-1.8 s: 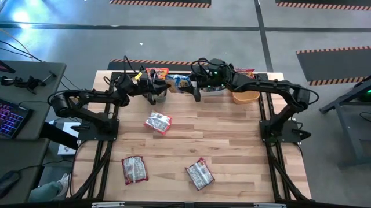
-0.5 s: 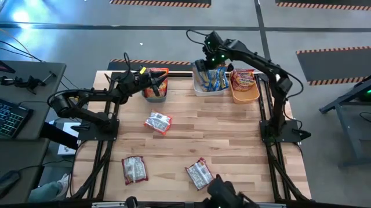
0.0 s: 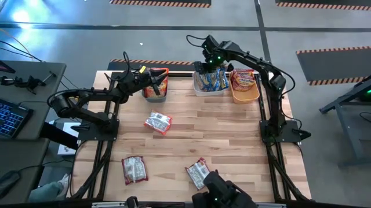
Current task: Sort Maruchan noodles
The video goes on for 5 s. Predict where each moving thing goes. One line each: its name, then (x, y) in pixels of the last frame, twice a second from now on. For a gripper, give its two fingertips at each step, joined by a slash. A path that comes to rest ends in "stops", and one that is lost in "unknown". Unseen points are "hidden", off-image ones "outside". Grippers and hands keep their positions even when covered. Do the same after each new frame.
robot's left gripper: (166, 71)/(168, 73) (166, 71)/(168, 74) (167, 71)/(168, 74) (167, 73)/(169, 75) (167, 73)/(169, 76) (167, 73)/(169, 76) (167, 75)/(169, 78) (167, 75)/(169, 78) (174, 93)/(174, 94) (159, 118)/(159, 118) (146, 151)/(146, 155)
robot's right gripper: (201, 73)/(204, 73) (199, 76)/(202, 76) (197, 74)/(203, 73) (206, 75)/(208, 74) (201, 75)/(201, 75) (196, 69)/(196, 69) (203, 98)/(203, 98) (197, 91)/(197, 91) (194, 95)/(194, 95) (203, 88)/(203, 88) (205, 88)/(205, 88)

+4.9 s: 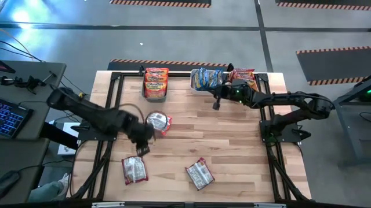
dark red noodle packet: (134, 170) (134, 170) (134, 170) (134, 170) (133, 170) (133, 168) (142, 159) (159, 145) (172, 135) (178, 128) (179, 123)
robot's left gripper: (145, 144)/(146, 147) (150, 168)/(149, 173) (145, 180)/(146, 182) (135, 175)/(138, 184) (136, 167)/(139, 175) (138, 171)/(138, 173) (149, 161)/(149, 161) (161, 142)/(161, 142) (175, 131)/(175, 131) (181, 125)/(181, 125) (183, 116)/(183, 116)
robot's right gripper: (205, 89)/(205, 89) (205, 87)/(205, 87) (205, 90)/(205, 90) (205, 89)/(205, 89) (205, 90)/(205, 90) (205, 90)/(205, 90) (204, 92)/(204, 92) (201, 103)/(201, 103) (193, 122)/(191, 115) (187, 130)/(181, 119) (182, 126)/(179, 117)

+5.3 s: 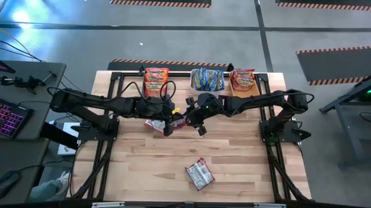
dark red noodle packet: (180, 122) (186, 113) (219, 90) (240, 83) (242, 83) (243, 84) (244, 86) stops
robot's left gripper: (184, 117)/(184, 117) (177, 111)/(177, 117) (172, 103)/(174, 109) stops
robot's right gripper: (182, 125)/(180, 119) (186, 115)/(185, 110) (219, 88)/(219, 84) (239, 83)/(240, 79) (242, 87)/(243, 83) (240, 89)/(240, 86) (244, 89)/(244, 85) (251, 89)/(251, 85) (248, 91)/(248, 87) (242, 91)/(242, 87) (242, 90)/(243, 84)

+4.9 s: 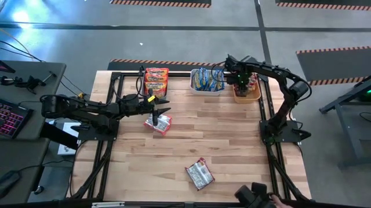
orange noodle packet: (158, 122) (158, 122) (158, 122) (158, 122) (158, 122) (158, 122) (158, 121) (158, 118) (157, 112) (156, 103) (154, 94)
robot's left gripper: (170, 102)/(171, 108) (170, 102)/(171, 108) (170, 102)/(171, 108) (170, 102)/(171, 108) (168, 102)/(170, 107) (155, 124)/(155, 127) (159, 126)/(158, 133) (158, 121)/(157, 127) (159, 123)/(159, 123) (157, 104)/(157, 104) (152, 90)/(152, 90)
robot's right gripper: (242, 90)/(243, 84) (245, 86)/(246, 79) (244, 86)/(246, 80) (245, 83)/(246, 76) (229, 83)/(229, 82) (218, 85)/(219, 85) (219, 85)/(219, 85) (219, 86)/(219, 86) stops

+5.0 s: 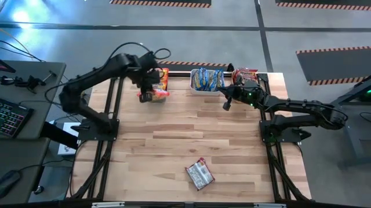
robot's left gripper: (152, 90)/(152, 90) (153, 82)/(153, 82) (152, 83)/(152, 83) (149, 84)/(149, 84) (153, 83)/(153, 84) (154, 80)/(155, 86) (153, 86)/(155, 94) (150, 88)/(151, 95) (144, 88)/(144, 89) stops

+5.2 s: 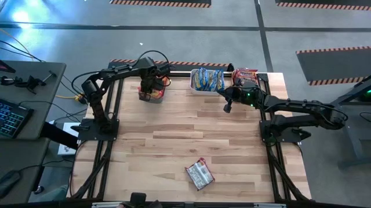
dark red noodle packet: (200, 174) (200, 174) (200, 174) (200, 174) (200, 174) (200, 174) (201, 174) (203, 176) (205, 177) (208, 170) (208, 162)
robot's left gripper: (146, 90)/(146, 91) (148, 85)/(147, 91) (153, 94)/(153, 97) (155, 107)/(155, 107) (160, 103)/(160, 103) (172, 137)/(171, 137) (182, 159)/(181, 165) (191, 161)/(188, 169) (192, 172)/(191, 172) (199, 165)/(199, 165) (207, 148)/(207, 148)
robot's right gripper: (217, 91)/(217, 91) (217, 91)/(217, 91) (217, 92)/(217, 92) (218, 92)/(218, 92) (217, 92)/(217, 92) (216, 95)/(216, 95) (214, 102)/(214, 102) (213, 104)/(213, 104) (213, 105)/(213, 105) (215, 116)/(215, 116) (222, 133)/(222, 132)

